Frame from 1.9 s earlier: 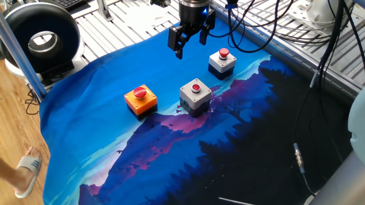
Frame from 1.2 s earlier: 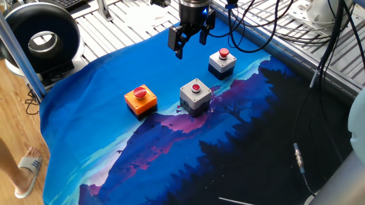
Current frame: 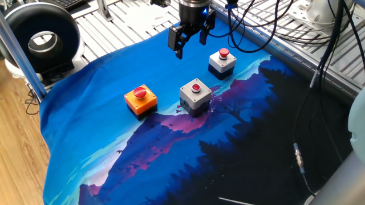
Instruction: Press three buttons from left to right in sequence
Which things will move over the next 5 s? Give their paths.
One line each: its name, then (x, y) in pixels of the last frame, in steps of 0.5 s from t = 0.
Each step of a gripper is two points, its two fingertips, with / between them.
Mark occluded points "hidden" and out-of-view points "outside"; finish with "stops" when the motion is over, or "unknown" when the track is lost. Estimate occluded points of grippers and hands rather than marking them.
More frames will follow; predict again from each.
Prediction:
gripper: (184, 56)/(197, 49) (175, 42)/(175, 42) (170, 37)/(170, 37) stops

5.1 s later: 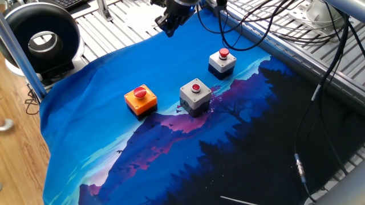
gripper: (169, 35)/(169, 35) (169, 35)/(169, 35) (169, 35)/(169, 35) (169, 35)/(169, 35) (177, 44)/(177, 44) (182, 48)/(182, 47) (185, 52)/(185, 52) (184, 49)/(184, 49) (191, 46)/(191, 46) (206, 35)/(206, 34) (212, 36)/(213, 36)

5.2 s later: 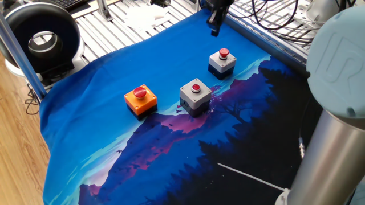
gripper: (214, 35)/(214, 35) (220, 36)/(220, 36) (223, 39)/(223, 39) (222, 43)/(222, 43) (223, 48)/(223, 47) (223, 50)/(223, 50) (223, 51)/(223, 51) (224, 51)/(224, 51) (222, 52)/(222, 52) (225, 50)/(225, 50) (228, 44)/(228, 44)

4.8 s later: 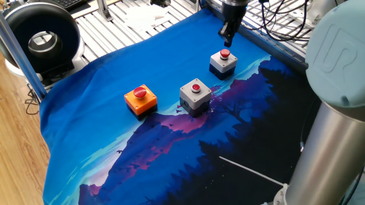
gripper: (227, 46)/(227, 46) (227, 40)/(227, 39) (224, 36)/(224, 36) (220, 43)/(220, 43) (219, 56)/(220, 56) (208, 68)/(208, 68) (215, 65)/(215, 65) (218, 66)/(218, 66) (209, 73)/(209, 73) (196, 81)/(196, 81) (199, 85)/(199, 85)

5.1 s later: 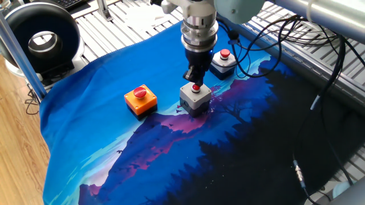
gripper: (199, 85)/(199, 85) (198, 87)/(198, 86) (209, 81)/(209, 81) (210, 81)/(211, 80) (199, 82)/(199, 82) (196, 86)/(197, 84) (198, 86)/(199, 86) stops

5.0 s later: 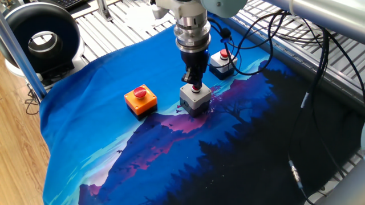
gripper: (198, 87)/(198, 87) (197, 88)/(197, 87) (198, 88)/(198, 88) (197, 89)/(197, 88) (194, 89)/(194, 89) (193, 88)/(193, 88) (202, 83)/(202, 82) (199, 82)/(199, 82) (190, 79)/(190, 79) (192, 75)/(192, 75) (183, 74)/(183, 73)

